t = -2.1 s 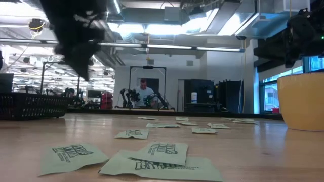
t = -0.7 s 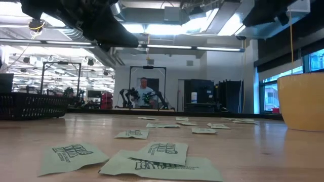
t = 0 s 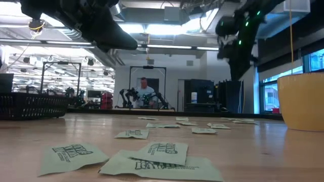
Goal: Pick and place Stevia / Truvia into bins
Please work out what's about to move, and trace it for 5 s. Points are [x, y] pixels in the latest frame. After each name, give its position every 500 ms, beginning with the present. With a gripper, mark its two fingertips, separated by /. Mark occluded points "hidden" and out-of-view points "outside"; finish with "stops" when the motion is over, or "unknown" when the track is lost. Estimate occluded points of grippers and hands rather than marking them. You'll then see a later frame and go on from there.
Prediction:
green sweetener packet: [245, 120] [245, 120] [245, 120] [245, 120] [245, 119] [241, 114] [217, 89] [192, 19] hidden hidden hidden
robot's left gripper: [136, 47]/[135, 45] [136, 48]/[135, 46] [134, 51]/[133, 49] [133, 52]/[133, 50] [133, 52]/[133, 50] [133, 52]/[133, 50] [134, 52]/[134, 51] [137, 43]/[137, 40] outside [145, 1]/outside outside
robot's right gripper: [233, 82]/[236, 82] [242, 100]/[245, 100] [243, 112]/[246, 112] [247, 121]/[249, 121] [248, 122]/[249, 122] [247, 119]/[247, 119] [223, 91]/[223, 91] [189, 4]/[189, 4] outside outside outside

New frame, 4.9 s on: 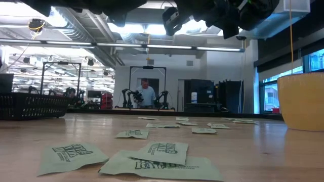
green sweetener packet: hidden hidden hidden hidden [152, 14] [109, 62] [76, 73] [46, 89] [42, 98] hidden hidden
robot's left gripper: outside outside outside outside [140, 18]/[140, 18] [100, 59]/[100, 59] [66, 66]/[66, 66] [40, 82]/[40, 82] [33, 91]/[33, 91] [31, 90]/[32, 93] [40, 84]/[41, 87]
robot's right gripper: outside outside outside outside [165, 5]/[158, 15] [163, 41]/[159, 49] [163, 42]/[159, 49] [163, 42]/[159, 49] [163, 42]/[159, 49] [163, 42]/[159, 49] [168, 51]/[164, 58]

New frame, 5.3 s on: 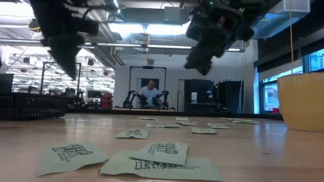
green sweetener packet: [229, 119] [229, 119] [229, 119] [229, 119] [229, 119] [219, 114] [191, 81] [173, 26] [168, 10] [163, 10] [162, 11]
robot's left gripper: [74, 77]/[75, 79] [123, 68]/[122, 66] [131, 63]/[131, 62] [131, 63]/[131, 62] [131, 63]/[131, 62] [129, 65]/[129, 64] [130, 66]/[131, 65] [147, 42]/[145, 38] [154, 18]/[150, 10] [157, 4]/outside [156, 2]/[156, 2]
robot's right gripper: [188, 59]/[185, 66] [209, 76]/[211, 79] [221, 91]/[224, 93] [225, 110]/[229, 111] [231, 122]/[234, 121] [229, 118]/[229, 118] [191, 87]/[191, 87] [178, 13]/[178, 13] [173, 11]/[173, 11] [170, 14]/[169, 14] [166, 16]/[166, 16]

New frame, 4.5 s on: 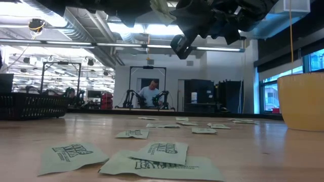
green sweetener packet: [163, 10] [162, 11] [158, 25] [122, 57] [81, 71] [62, 83] [43, 96] hidden hidden hidden hidden
robot's left gripper: [157, 4]/outside [156, 2]/[156, 2] [153, 20]/[153, 20] [117, 51]/[117, 51] [83, 65]/[83, 65] [47, 77]/[47, 77] [38, 89]/[38, 89] [38, 94]/[39, 94] [37, 95]/[37, 97] [82, 84]/[83, 85] [110, 57]/[111, 56]
robot's right gripper: [170, 14]/[169, 14] [166, 16]/[166, 16] [171, 35]/[168, 43] [178, 55]/[175, 63] [178, 55]/[174, 63] [178, 55]/[174, 63] [177, 55]/[174, 63] [177, 55]/[174, 63] [180, 57]/[176, 65] [189, 76]/[188, 83] [207, 97]/[209, 99]

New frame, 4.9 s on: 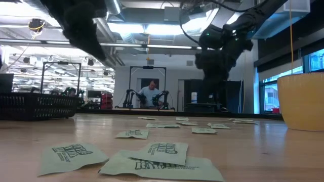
green sweetener packet: [243, 120] [243, 120] [243, 120] [243, 120] [243, 120] [243, 120] [242, 120] [241, 119] [233, 115] [220, 108] [193, 76]
robot's left gripper: [104, 60]/[104, 59] [123, 49]/[122, 47] [123, 54]/[123, 53] [122, 57]/[121, 55] [122, 57]/[122, 55] [121, 58]/[121, 56] [121, 59]/[121, 57] [121, 59]/[121, 57] [121, 59]/[121, 57] [120, 61]/[119, 60] [125, 44]/[123, 42]
robot's right gripper: [200, 94]/[202, 97] [223, 102]/[225, 103] [233, 104]/[235, 104] [240, 115]/[242, 114] [240, 115]/[242, 114] [238, 115]/[242, 114] [245, 122]/[249, 121] [246, 123]/[247, 123] [243, 120]/[243, 120] [228, 111]/[228, 111] [186, 70]/[186, 70]

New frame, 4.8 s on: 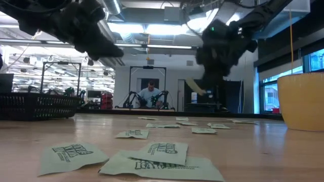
green sweetener packet: [195, 86] [189, 60] [182, 34] [183, 34] [183, 35] [160, 48] [137, 61] [105, 74] [74, 80] [54, 87] hidden
robot's left gripper: [122, 54]/[122, 52] [140, 45]/[137, 41] [171, 42]/[169, 39] [177, 31]/[175, 28] [177, 28]/[176, 28] [176, 32]/[176, 32] [150, 59]/[150, 59] [101, 67]/[101, 67] [79, 72]/[79, 72] [56, 81]/[56, 81] [49, 94]/[49, 94]
robot's right gripper: [197, 89]/[197, 89] [183, 44]/[183, 44] [184, 41]/[184, 41] [184, 41]/[184, 42] [182, 42]/[182, 42] [183, 42]/[182, 44] [194, 88]/[194, 89] [197, 92]/[197, 93] [196, 91]/[196, 92] [192, 89]/[192, 89] [192, 89]/[193, 89]

